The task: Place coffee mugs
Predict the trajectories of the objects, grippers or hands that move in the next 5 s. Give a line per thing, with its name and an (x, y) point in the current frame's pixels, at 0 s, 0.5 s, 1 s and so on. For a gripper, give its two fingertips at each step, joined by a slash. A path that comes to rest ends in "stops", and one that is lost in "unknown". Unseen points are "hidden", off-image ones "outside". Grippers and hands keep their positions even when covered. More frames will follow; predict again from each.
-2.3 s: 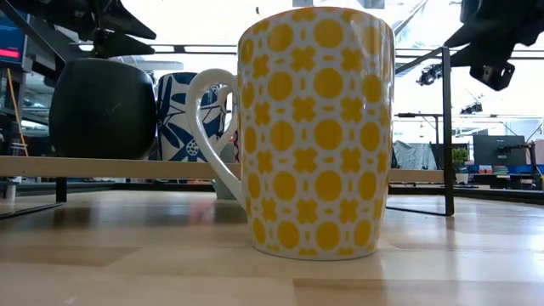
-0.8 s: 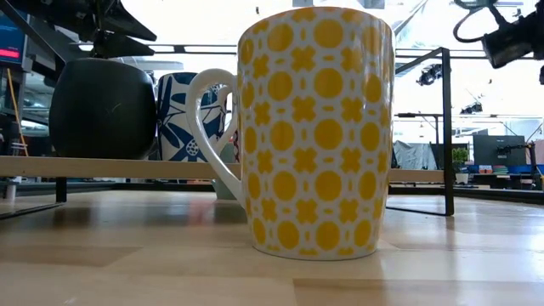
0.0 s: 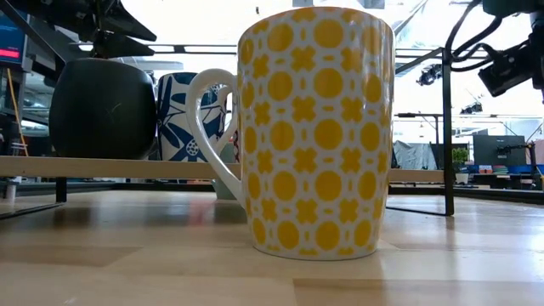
pink patterned mug: hidden hidden (542, 143) (474, 64) (420, 1) hidden hidden hidden hidden hidden hidden
robot's right gripper: outside outside outside outside outside (345, 43)/(345, 43) (322, 78)/(322, 78) (310, 101)/(310, 101) (309, 119)/(309, 119) (313, 124)/(313, 124) (310, 124)/(310, 124)

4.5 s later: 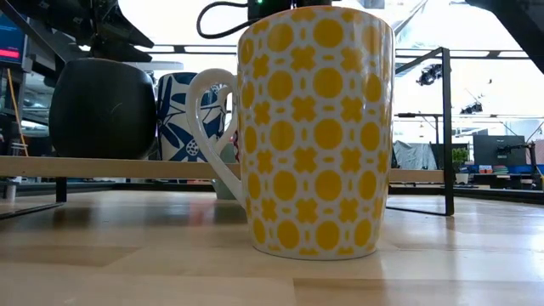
robot's right gripper: (313, 124)/(313, 124) (310, 124)/(310, 124) (310, 124)/(310, 124) (309, 124)/(309, 124) (311, 124)/(311, 124) (315, 137)/(315, 137) (315, 139)/(315, 139) (314, 141)/(313, 141) (316, 142)/(313, 143) (321, 139)/(314, 141) (329, 139)/(322, 141)

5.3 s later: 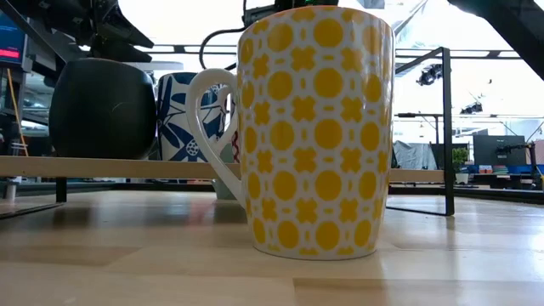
robot's left gripper: (150, 51)/(152, 40) (150, 51)/(152, 40) (149, 52)/(151, 41) (149, 52)/(151, 41) (150, 52)/(151, 41) (150, 51)/(152, 40) (151, 50)/(154, 38) (154, 54)/(158, 44) (179, 37)/(183, 24) (212, 47)/(218, 38) (218, 95)/(224, 88)
robot's right gripper: (332, 136)/(325, 137) (290, 71)/(290, 77) (290, 51)/(292, 60) (273, 49)/(279, 59) (287, 15)/(289, 24) (351, 17)/(351, 24) (386, 69)/(393, 78) (377, 70)/(384, 81) (389, 47)/(396, 58) (388, 54)/(395, 66) (392, 65)/(400, 75)

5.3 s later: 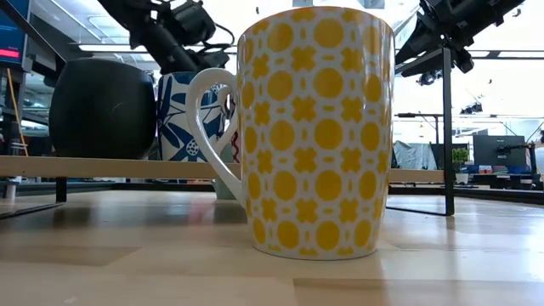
green faceted mug: (232, 171) (232, 171) (232, 171) (230, 171) (227, 162) (229, 124) (230, 61) (221, 20) (194, 12) (165, 16) (132, 37)
robot's left gripper: (220, 119)/(227, 113) (229, 132)/(236, 129) (225, 156)/(233, 155) (224, 172)/(232, 171) (237, 170)/(238, 170) (252, 152)/(252, 152) (264, 64)/(264, 64) (223, 17)/(223, 16) outside (162, 22)/(162, 22) (142, 48)/(142, 48)
robot's right gripper: (392, 65)/(400, 75) (392, 65)/(400, 75) (393, 65)/(401, 76) (395, 68)/(402, 78) (395, 68)/(402, 78) (395, 68)/(403, 79) (398, 71)/(405, 81) (398, 72)/(404, 80) (400, 69)/(404, 80) (403, 66)/(407, 81) (407, 68)/(411, 85)

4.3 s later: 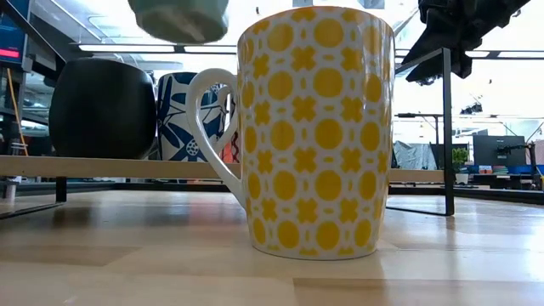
green faceted mug: (178, 7) (146, 29) (121, 37) (107, 40) (91, 57) (79, 59) (71, 74) (71, 80) (76, 83) stops
robot's left gripper: outside (149, 41)/(149, 41) (112, 53)/(113, 53) (110, 53)/(110, 53) (96, 76)/(97, 76) (78, 75)/(79, 75) (68, 86)/(68, 87) (71, 87)/(72, 87) (67, 86)/(73, 87) (69, 60)/(77, 57) (84, 8)/outside
robot's right gripper: (401, 68)/(405, 80) (406, 65)/(410, 82) (404, 75)/(409, 92) (400, 86)/(405, 102) (398, 84)/(403, 100) (398, 83)/(404, 100) stops

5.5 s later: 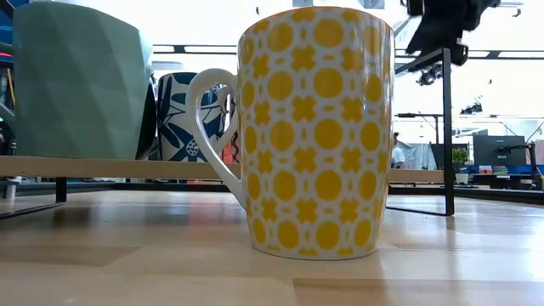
yellow and white patterned mug: (308, 133) (308, 133) (308, 133) (308, 133) (308, 133) (308, 133) (308, 133) (302, 133) (287, 134) stops
robot's right gripper: (406, 56)/(409, 71) outside outside outside (309, 54)/(297, 69) (284, 88)/(274, 99) (275, 100)/(266, 109) (270, 99)/(261, 108) (249, 97)/(245, 108) (250, 96)/(245, 108) (264, 125)/(257, 133)

